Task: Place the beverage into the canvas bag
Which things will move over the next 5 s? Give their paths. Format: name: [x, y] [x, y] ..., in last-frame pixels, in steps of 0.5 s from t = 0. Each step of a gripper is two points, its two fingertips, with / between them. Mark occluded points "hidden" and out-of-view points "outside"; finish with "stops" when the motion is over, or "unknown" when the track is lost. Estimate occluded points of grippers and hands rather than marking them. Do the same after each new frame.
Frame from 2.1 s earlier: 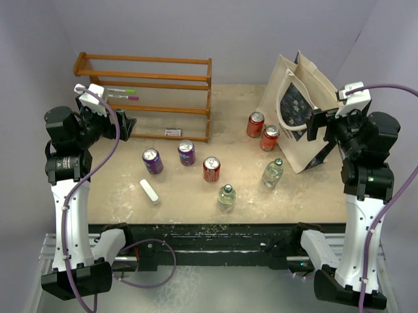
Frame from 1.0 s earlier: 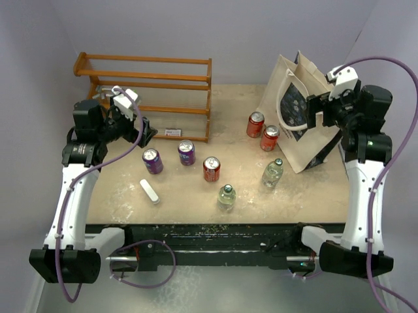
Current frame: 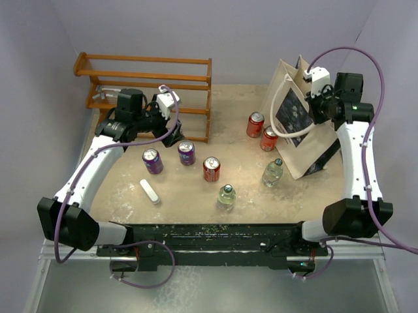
red soda can: [255, 125] [255, 125] [255, 125] [255, 125] [255, 125] [255, 125] [259, 119] [275, 92] [300, 77] [328, 89] [319, 102]
canvas tote bag: [302, 119] [307, 127] [311, 134] [313, 140] stops
robot's left gripper: [171, 119]/[184, 137] [181, 123]/[192, 140] [179, 120]/[190, 138] [175, 120]/[187, 139] [170, 121]/[183, 139] [169, 120]/[182, 139] [168, 121]/[181, 139] [179, 111]/[191, 131] [195, 109]/[206, 129] [198, 111]/[208, 132] [197, 114]/[207, 135]
robot's right gripper: [310, 114]/[311, 114] [307, 132]/[317, 128] [276, 126]/[292, 113] [252, 122]/[267, 110] [249, 121]/[265, 112] [249, 124]/[264, 117] [249, 124]/[261, 119] [258, 93]/[273, 86] [305, 71]/[328, 63] [322, 89]/[344, 85] [311, 98]/[331, 95]

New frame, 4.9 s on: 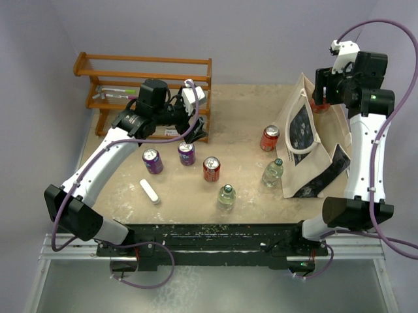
red soda can: [321, 100] [315, 107] [311, 110] [310, 112] [310, 112] hidden [312, 110] [315, 112] [313, 119] [310, 123] [308, 124]
robot's left gripper: [198, 113]/[208, 133] [198, 115]/[208, 136] [211, 123]/[219, 144] [253, 129]/[258, 150] [298, 148]/[299, 170] [307, 152]/[308, 159] [300, 166]/[300, 166] stops
robot's right gripper: [315, 94]/[335, 91] [305, 103]/[323, 101] [299, 106]/[316, 105] [298, 110]/[314, 110] [299, 108]/[316, 109] [300, 111]/[317, 113] [307, 102]/[325, 103] [317, 103]/[335, 103] [307, 111]/[324, 110] [303, 120]/[319, 117] [297, 122]/[312, 119]

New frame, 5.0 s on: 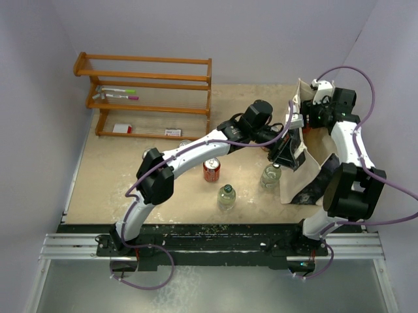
red soda can: [308, 124] [306, 123] [301, 125] [298, 126] [301, 129] [304, 130] [302, 130] [302, 130] [302, 130] [300, 134] [300, 136]
robot's left gripper: [298, 168]/[298, 168] [296, 166]/[296, 167] [294, 166]/[294, 166] [293, 166]/[293, 166] [291, 166]/[291, 166] [294, 159]/[294, 159] [296, 158]/[296, 158] [296, 158]/[296, 158] [296, 158]/[296, 158] [296, 158]/[296, 159] [298, 162]/[298, 163]
robot's right gripper: [296, 122]/[311, 119] [291, 120]/[305, 119] [289, 120]/[304, 119] [288, 122]/[303, 120] [294, 124]/[308, 119] [297, 125]/[311, 120] [293, 125]/[308, 121] [292, 124]/[307, 121] [292, 124]/[307, 121] [293, 124]/[310, 120] [295, 124]/[313, 120]

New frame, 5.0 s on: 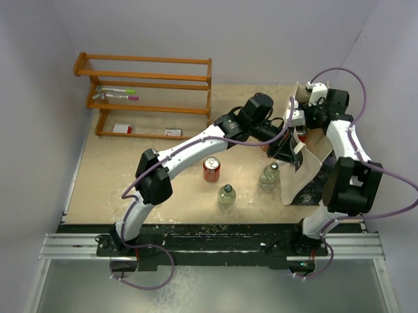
red soda can: [270, 138] [270, 138] [270, 138] [270, 138] [270, 138] [270, 138] [270, 138] [270, 138] [269, 138] [265, 137] [258, 122]
robot's left gripper: [298, 162]/[298, 163] [299, 163]/[299, 163] [297, 159]/[297, 168] [274, 136]/[269, 162] [211, 126]/[214, 149] [204, 121]/[208, 144] [202, 121]/[206, 144] stops
robot's right gripper: [295, 124]/[313, 120] [298, 125]/[316, 121] [314, 90]/[337, 84] [274, 97]/[293, 86] [253, 121]/[268, 108] [259, 134]/[272, 122] [266, 136]/[280, 125] [267, 142]/[278, 133] [264, 141]/[276, 132] [262, 140]/[273, 132] [253, 115]/[265, 106]

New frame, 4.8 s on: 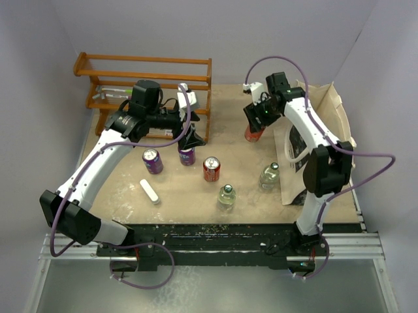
red soda can: [255, 129] [264, 107] [308, 108] [334, 115] [334, 120] [327, 120] [323, 124] [319, 130] [316, 132] [313, 134] [312, 133]
robot's left gripper: [200, 120]/[206, 142] [201, 120]/[207, 139] [236, 136]/[237, 155] [283, 141]/[283, 160] [304, 159]/[305, 173] [302, 167]/[302, 167] [296, 169]/[296, 169] [294, 167]/[294, 167] stops
robot's right gripper: [252, 131]/[264, 123] [261, 105]/[276, 95] [311, 99]/[332, 93] [333, 109]/[355, 109] [333, 113]/[355, 113] [327, 114]/[346, 112] [320, 118]/[339, 115] [315, 126]/[332, 122] [312, 129]/[327, 123] [308, 131]/[322, 125] [306, 129]/[321, 123]

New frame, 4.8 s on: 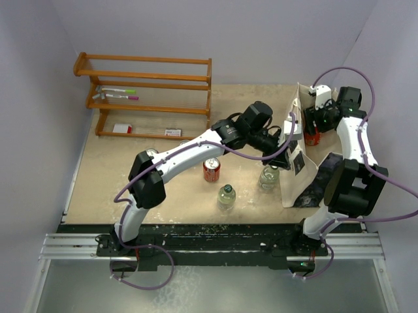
red soda can: [312, 133] [311, 133] [311, 132] [310, 132] [310, 134] [311, 133] [310, 140] [308, 146] [307, 145] [306, 141] [307, 140]
robot's right gripper: [306, 130]/[321, 124] [303, 128]/[318, 123] [303, 126]/[318, 122] [301, 126]/[316, 121] [302, 131]/[316, 124] [305, 123]/[321, 117] [301, 141]/[316, 135] [299, 144]/[313, 138] [298, 139]/[313, 135] [298, 136]/[313, 132] [298, 135]/[312, 130]

